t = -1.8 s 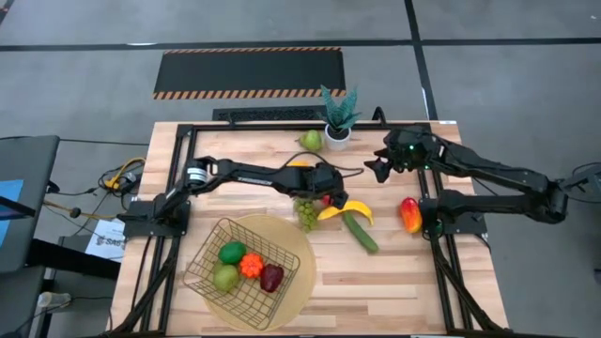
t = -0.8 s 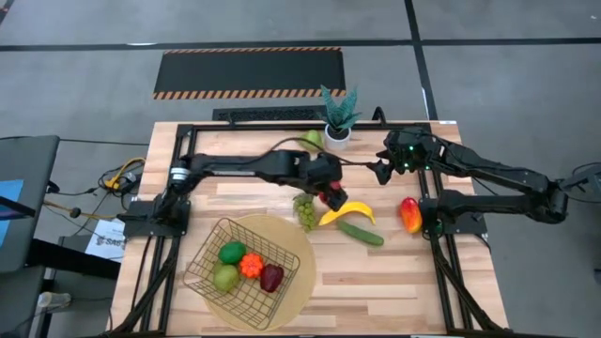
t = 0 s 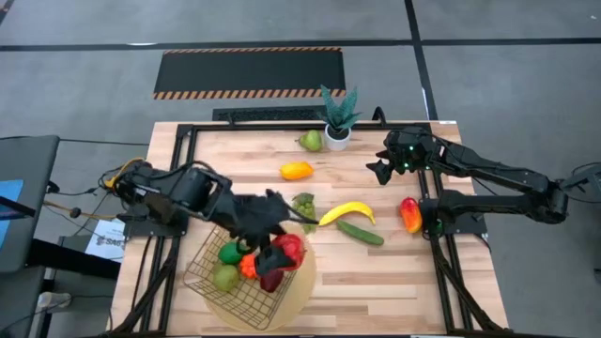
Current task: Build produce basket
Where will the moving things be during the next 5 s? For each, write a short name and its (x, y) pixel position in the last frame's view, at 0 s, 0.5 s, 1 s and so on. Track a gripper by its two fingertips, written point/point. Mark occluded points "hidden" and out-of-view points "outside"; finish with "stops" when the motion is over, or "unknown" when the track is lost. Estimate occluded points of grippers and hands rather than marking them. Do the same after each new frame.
red pomegranate: (287, 252) (266, 264) hidden hidden hidden hidden hidden hidden (244, 286) stops
robot's left gripper: (287, 236)/(294, 264) (249, 260)/(277, 269) (253, 279)/(280, 292) (239, 278)/(264, 290) (238, 283)/(261, 295) (233, 279)/(257, 290) (236, 279)/(259, 291) (235, 280)/(259, 294) (267, 231)/(290, 249) (300, 140)/(320, 156) (288, 113)/(312, 111)

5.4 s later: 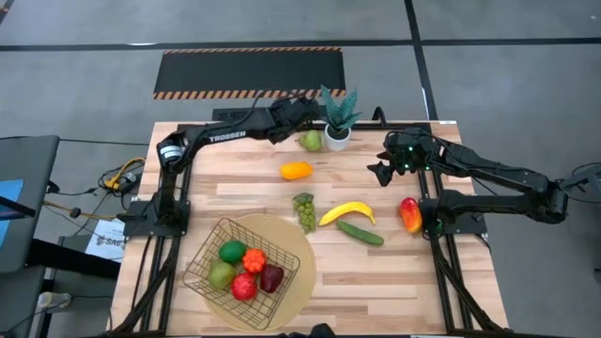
green pear: (311, 141) (311, 141) (313, 142) (312, 142) (313, 143) (314, 143) (315, 143) (310, 145) (298, 171) (270, 228) (262, 270)
yellow-orange papaya: (297, 170) (297, 170) (296, 175) (297, 180) stops
robot's left gripper: (294, 121)/(313, 109) (302, 138)/(310, 117) (312, 151)/(316, 131) (306, 150)/(310, 129) (312, 153)/(316, 135) (317, 153)/(320, 138) (319, 149)/(324, 134) (310, 149)/(323, 139) (299, 173)/(307, 180) (262, 232)/(267, 248) (259, 262)/(257, 284)

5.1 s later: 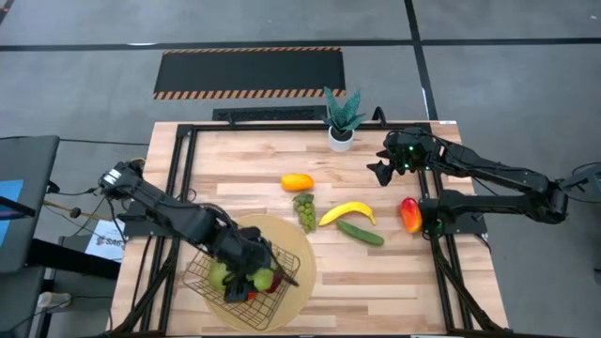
green pear: (260, 278) hidden hidden (260, 302) stops
robot's left gripper: (261, 267)/(257, 289) (259, 285)/(253, 307) (261, 285)/(256, 308) (262, 285)/(253, 310) (258, 276)/(255, 303) (294, 189)/(302, 212) (301, 160)/(308, 180) (301, 167)/(304, 185) (301, 172)/(302, 190) stops

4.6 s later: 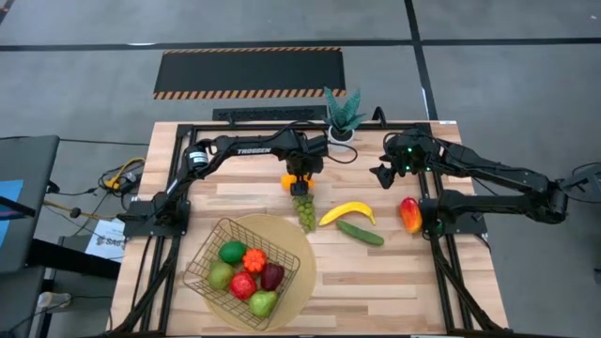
yellow-orange papaya: (298, 181) (298, 181) (300, 179) (313, 160) (321, 157) (293, 211) (267, 264) hidden hidden (236, 250) (237, 247)
robot's left gripper: (301, 171)/(302, 188) (301, 174)/(302, 185) (304, 172)/(305, 181) (316, 153)/(319, 163) (322, 145)/(324, 156) (293, 190)/(283, 207) (274, 253)/(272, 269) (256, 268)/(255, 283) (249, 245)/(246, 258) (238, 247)/(233, 258) (245, 237)/(240, 251)

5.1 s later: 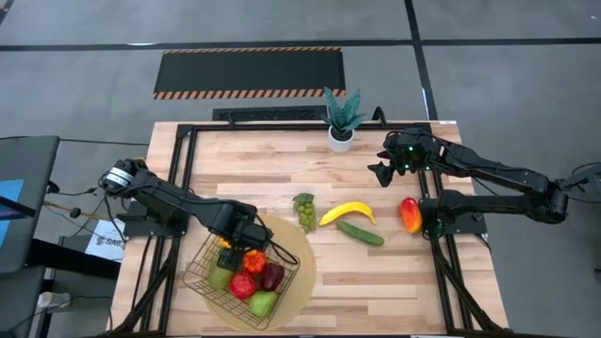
red-orange mango: (410, 215) (410, 215) (410, 215) (410, 216) (408, 219) (408, 221) (407, 220) (386, 208) (359, 194) (332, 179) (319, 173)
robot's left gripper: (246, 235)/(240, 252) (257, 232)/(255, 255) (299, 173)/(307, 195) (300, 179)/(306, 201) (289, 177)/(288, 202) (284, 171)/(280, 195) (285, 172)/(279, 195) (285, 172)/(280, 195) (281, 172)/(273, 194) (275, 147)/(273, 168) (305, 152)/(304, 171)
robot's right gripper: (367, 167)/(377, 156) (372, 171)/(382, 160) (398, 195)/(413, 187) (397, 205)/(412, 197) (396, 205)/(413, 200) (398, 209)/(417, 207) (401, 215)/(420, 216) (402, 221)/(421, 223) (379, 213)/(391, 213) (323, 183)/(329, 177) (321, 185)/(323, 172)

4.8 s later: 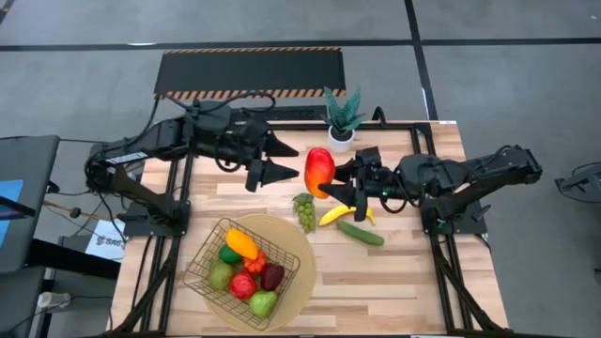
red-orange mango: (319, 173) (319, 174) (319, 175) (292, 179) (252, 218) hidden hidden hidden hidden (275, 263) (275, 263)
robot's left gripper: (298, 153)/(298, 172) (319, 155)/(319, 175) (326, 165)/(326, 182) (308, 167)/(308, 182) (239, 207)/(242, 225) (257, 250)/(247, 268) (280, 257)/(266, 271) (279, 254)/(262, 273) (266, 236)/(258, 262) (267, 202)/(267, 231) (270, 199)/(272, 228)
robot's right gripper: (321, 185)/(323, 172) (321, 186)/(322, 173) (321, 189)/(322, 175) (329, 201)/(328, 181) (342, 215)/(344, 195) (340, 212)/(344, 192) (345, 215)/(349, 195) (348, 216)/(352, 195) (350, 202)/(359, 182) (348, 213)/(348, 193) (351, 215)/(351, 200)

